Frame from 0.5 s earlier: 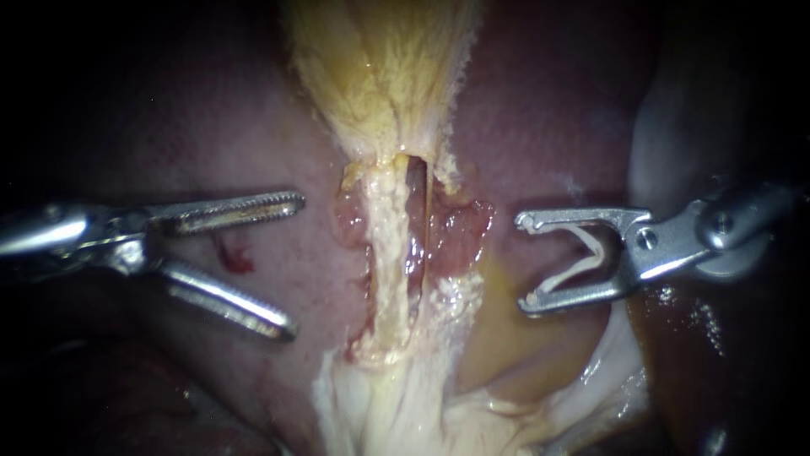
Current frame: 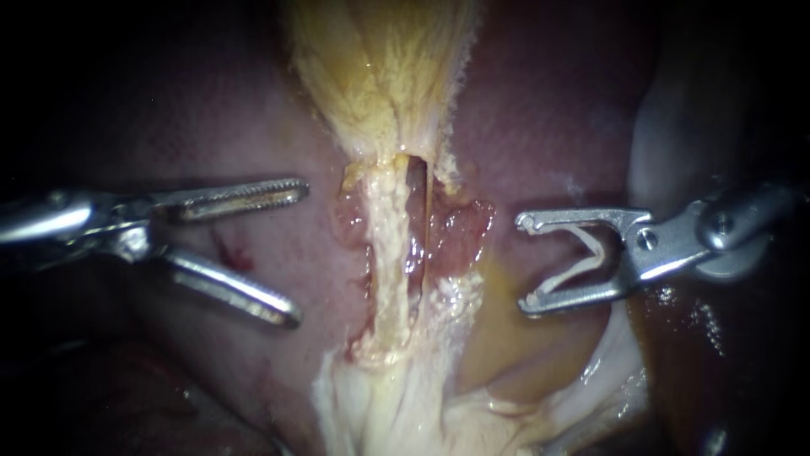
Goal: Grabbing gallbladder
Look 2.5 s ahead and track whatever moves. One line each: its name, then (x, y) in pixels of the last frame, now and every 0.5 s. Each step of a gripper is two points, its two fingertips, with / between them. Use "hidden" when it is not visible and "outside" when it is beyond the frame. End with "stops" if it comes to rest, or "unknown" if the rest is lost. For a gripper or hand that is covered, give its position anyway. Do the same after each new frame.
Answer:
left gripper: (306, 189)/(299, 320) (356, 151)/(356, 275) (372, 160)/(371, 226) (385, 168)/(382, 189) (358, 165)/(354, 185) (290, 139)/(286, 157)

